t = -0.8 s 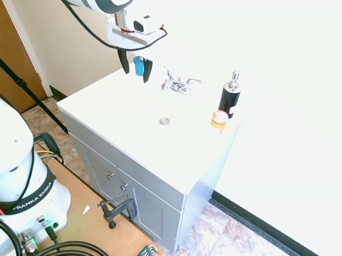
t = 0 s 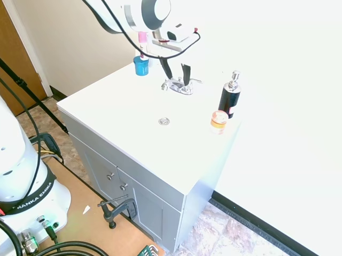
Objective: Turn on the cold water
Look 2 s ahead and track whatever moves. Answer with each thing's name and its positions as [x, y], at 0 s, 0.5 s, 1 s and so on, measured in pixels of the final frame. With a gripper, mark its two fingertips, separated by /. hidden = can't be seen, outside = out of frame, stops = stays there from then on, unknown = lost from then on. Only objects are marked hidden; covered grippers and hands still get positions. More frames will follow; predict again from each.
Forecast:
gripper: [188, 75]/[173, 70] [208, 71]/[194, 67] [215, 71]/[201, 68] [212, 78]/[197, 75] [206, 83]/[191, 78]

